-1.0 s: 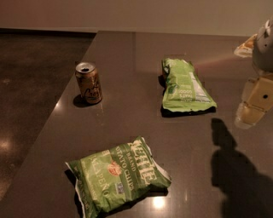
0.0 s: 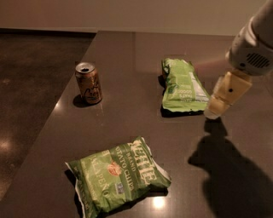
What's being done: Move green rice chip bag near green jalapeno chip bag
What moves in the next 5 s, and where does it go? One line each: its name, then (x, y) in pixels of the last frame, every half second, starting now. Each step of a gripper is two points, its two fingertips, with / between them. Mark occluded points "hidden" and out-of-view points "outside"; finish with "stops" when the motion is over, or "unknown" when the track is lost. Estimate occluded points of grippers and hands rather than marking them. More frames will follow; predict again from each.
light green rice chip bag: (185, 87) (185, 87) (185, 87) (185, 87) (185, 87) (185, 89) (185, 92) (185, 96) (181, 105) (179, 112) (177, 116)
robot gripper: (210, 116)/(227, 57) (194, 109)/(217, 61) (178, 103)/(207, 66) (168, 100)/(198, 70) (163, 100)/(194, 73) (163, 100)/(190, 79) (168, 103)/(186, 89) (172, 106)/(181, 99) (171, 115)/(177, 110) (170, 122)/(175, 117) (170, 126)/(176, 121)

